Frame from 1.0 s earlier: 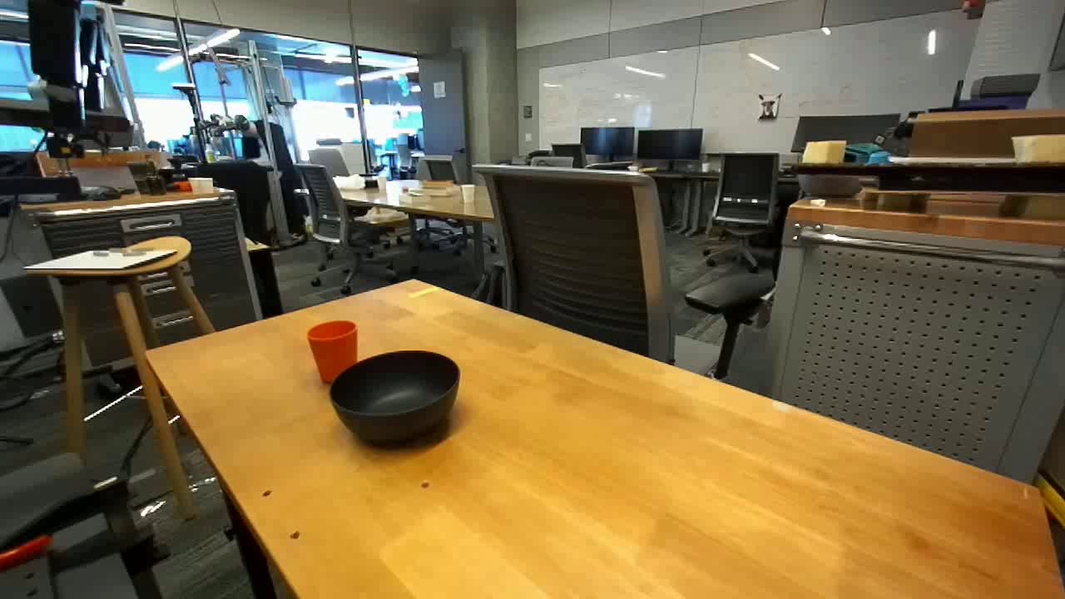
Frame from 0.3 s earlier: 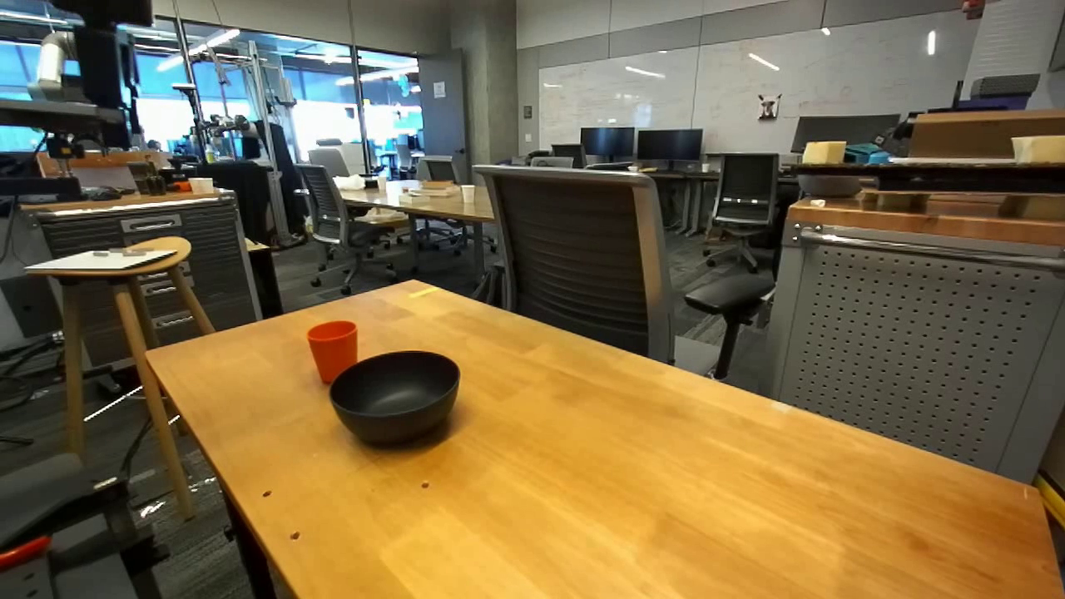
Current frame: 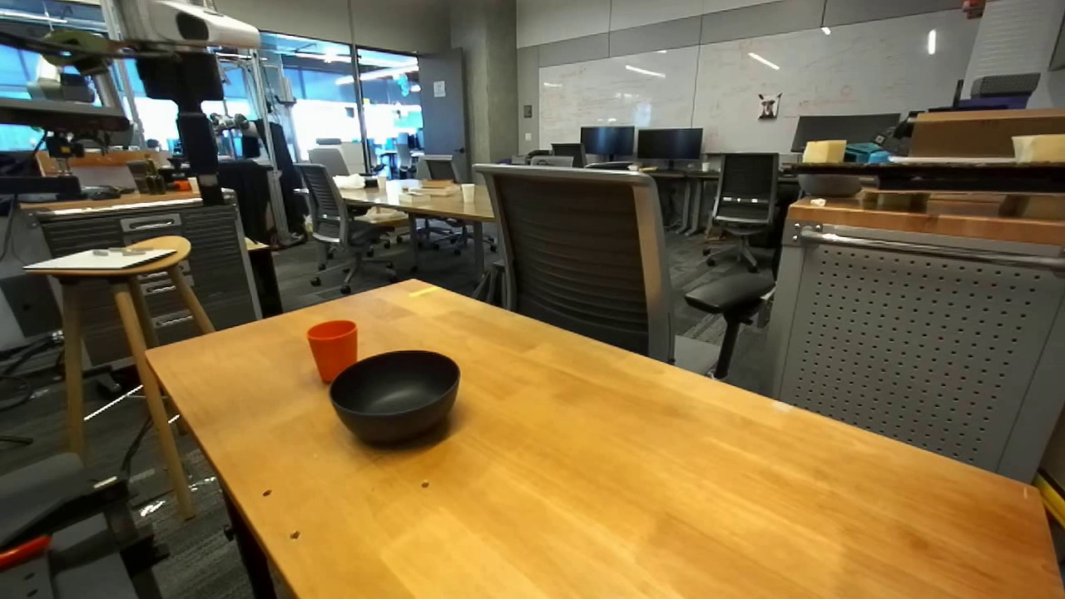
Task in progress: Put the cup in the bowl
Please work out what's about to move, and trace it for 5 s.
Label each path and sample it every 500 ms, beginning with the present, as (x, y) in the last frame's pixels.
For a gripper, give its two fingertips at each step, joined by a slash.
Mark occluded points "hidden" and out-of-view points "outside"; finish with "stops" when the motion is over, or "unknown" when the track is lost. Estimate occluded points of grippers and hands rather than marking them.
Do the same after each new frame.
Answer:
orange cup: (333, 351) (333, 351) (333, 351) (331, 351) (324, 350) (340, 319) (381, 300) (378, 356) (369, 378) (350, 363) (339, 363)
black bowl: (394, 396) (394, 396) (394, 396) (394, 396) (394, 396) (394, 396) (394, 396) (389, 396) (364, 398) (353, 379) (353, 379)
gripper: (215, 203)/(211, 190) (298, 264)/(284, 256) (337, 304)/(321, 298) (338, 348)/(325, 339) (335, 367)/(331, 362) (333, 323)/(332, 323) (392, 303)/(392, 303) (365, 378)/(366, 376) (358, 400)/(361, 396) (336, 347)/(338, 328) (313, 264)/(304, 245)

